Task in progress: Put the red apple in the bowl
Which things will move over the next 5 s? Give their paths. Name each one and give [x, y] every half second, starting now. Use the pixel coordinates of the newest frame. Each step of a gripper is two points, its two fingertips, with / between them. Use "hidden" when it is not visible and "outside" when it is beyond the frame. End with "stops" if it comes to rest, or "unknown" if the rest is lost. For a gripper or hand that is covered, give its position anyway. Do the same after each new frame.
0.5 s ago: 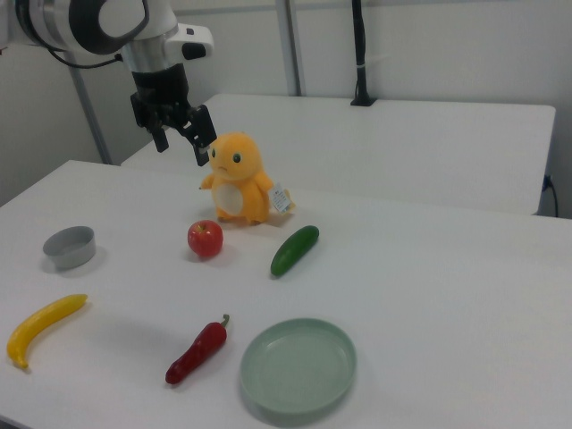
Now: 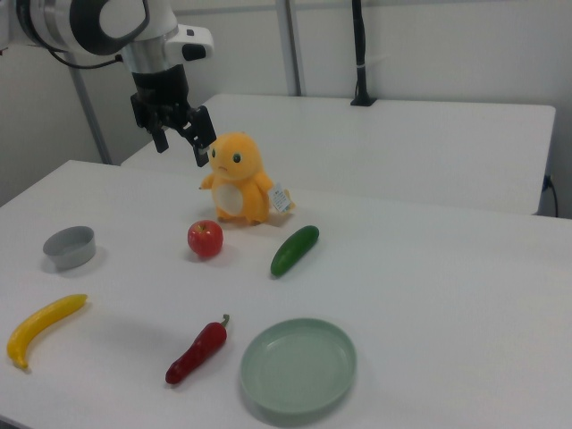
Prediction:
red apple: [206, 239] [206, 239] [206, 239] [206, 239] [206, 239] [206, 239] [206, 239] [206, 239] [202, 239] [194, 239] [187, 239]
gripper: [203, 164]/[166, 151] [199, 165]/[166, 150] [197, 177]/[164, 162] [192, 194]/[159, 180] [197, 198]/[167, 185] [208, 221]/[182, 210] [214, 225]/[188, 215] [217, 231]/[191, 222] [215, 237]/[188, 230] [218, 238]/[196, 233] [202, 237]/[181, 233]

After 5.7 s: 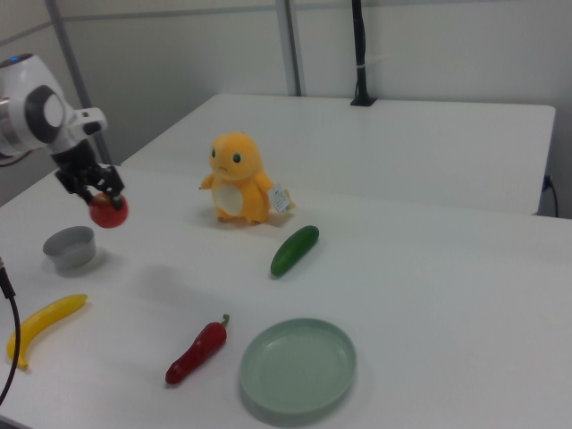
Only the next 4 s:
red apple: [108, 209] [90, 218] [71, 228] [68, 237] [68, 242] stops
gripper: [120, 207]/[96, 206] [82, 211]/[58, 214] [82, 224]/[58, 228] [71, 223]/[44, 229] [71, 220]/[40, 226] [70, 212]/[42, 216] [84, 182]/[54, 182] [170, 184]/[139, 175] [193, 187]/[160, 176]

